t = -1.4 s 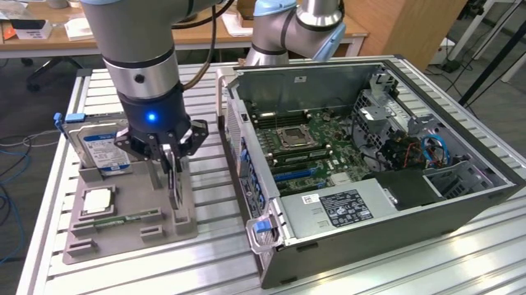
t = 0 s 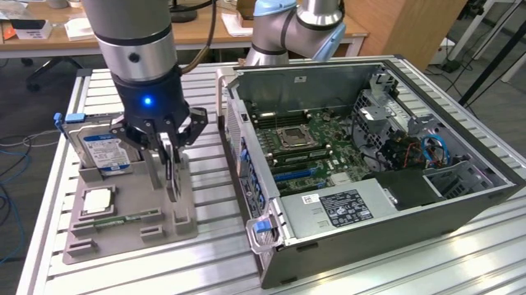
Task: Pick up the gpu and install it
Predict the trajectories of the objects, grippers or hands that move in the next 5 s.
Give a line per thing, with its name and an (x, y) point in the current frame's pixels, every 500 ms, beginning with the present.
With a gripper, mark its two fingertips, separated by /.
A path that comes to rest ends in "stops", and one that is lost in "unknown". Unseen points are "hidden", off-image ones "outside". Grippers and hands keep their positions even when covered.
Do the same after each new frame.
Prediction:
graphics card: (171, 167) (170, 164) (169, 161) (168, 158) (168, 157) (168, 156) (168, 155) (168, 153) stops
black two-finger gripper: (164, 164)/(178, 162) (163, 160)/(177, 158) (162, 156)/(176, 155) (161, 152)/(175, 151) (161, 151)/(175, 149) (161, 150)/(175, 149) (161, 149)/(175, 148) (160, 147)/(174, 145) stops

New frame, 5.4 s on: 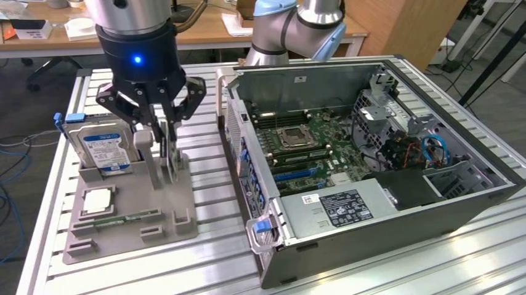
graphics card: (167, 147) (166, 144) (166, 141) (165, 137) (164, 134) (163, 130) (163, 126) (162, 123) stops
black two-finger gripper: (159, 143)/(173, 141) (159, 139)/(173, 137) (158, 136)/(172, 134) (157, 132)/(172, 131) (156, 129)/(171, 127) (155, 125)/(170, 124) (154, 122)/(169, 120) (154, 119)/(168, 117) stops

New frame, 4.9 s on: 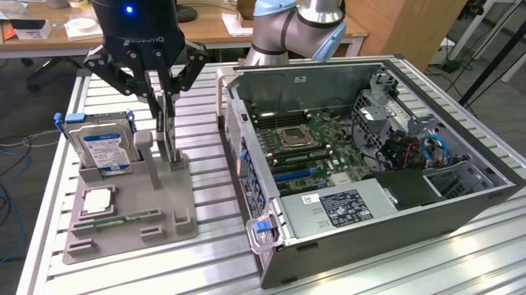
graphics card: (164, 120) (166, 119) (169, 118) (173, 117) (175, 116) (179, 115) (183, 113) (187, 112) (188, 110) stops
black two-finger gripper: (156, 117)/(172, 116) (158, 117)/(174, 115) (161, 116)/(176, 114) (164, 116)/(180, 114) (167, 115)/(183, 113) (170, 113)/(186, 112) (175, 112)/(191, 110) (179, 111)/(194, 109) (180, 108)/(195, 107) stops

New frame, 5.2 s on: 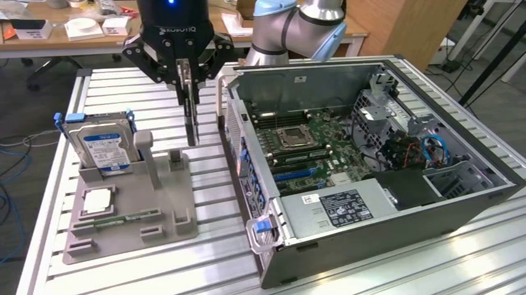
graphics card: (189, 106) (189, 106) (189, 106) (189, 106) (193, 105) (197, 104) (201, 103) (203, 103) (204, 102) (208, 100) (212, 99)
black two-finger gripper: (182, 105)/(196, 103) (182, 105)/(196, 103) (182, 105)/(196, 103) (182, 105)/(196, 103) (186, 104)/(201, 102) (190, 103)/(205, 102) (194, 103)/(209, 102) (196, 102)/(211, 100) (196, 102)/(211, 100) (200, 100)/(215, 99) (204, 99)/(219, 97)

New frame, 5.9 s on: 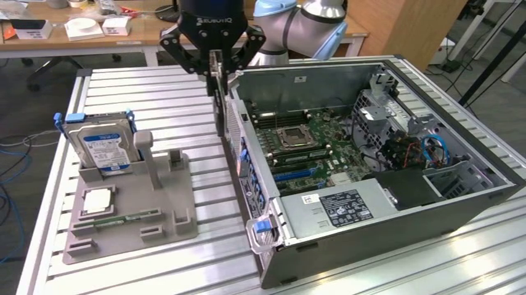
graphics card: (219, 96) (221, 95) (224, 95) (225, 95) (226, 94) (227, 94) (227, 93) (230, 93) (233, 93) (237, 93) (241, 92)
black two-finger gripper: (211, 96)/(225, 95) (214, 95)/(228, 95) (216, 95)/(230, 94) (217, 95)/(231, 94) (218, 94)/(232, 94) (219, 94)/(233, 93) (220, 93)/(234, 92) (223, 93)/(237, 92) (226, 92)/(240, 92) (229, 92)/(243, 91) (234, 92)/(248, 91)

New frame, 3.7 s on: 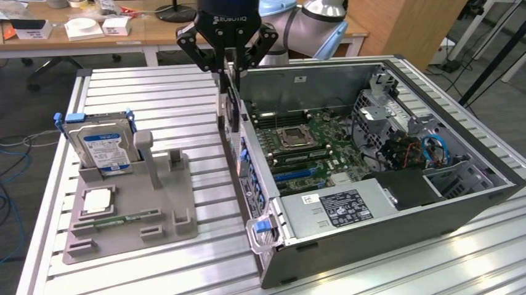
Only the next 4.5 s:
graphics card: (231, 93) (235, 93) (238, 93) (243, 92) (248, 92) (253, 91) (258, 91) (265, 91) (271, 90) (277, 90)
black two-finger gripper: (224, 93)/(238, 92) (227, 92)/(241, 91) (231, 92)/(245, 91) (236, 91)/(250, 90) (240, 91)/(254, 90) (246, 90)/(260, 89) (251, 90)/(265, 89) (257, 90)/(271, 89) (264, 89)/(278, 88) (269, 89)/(283, 88)

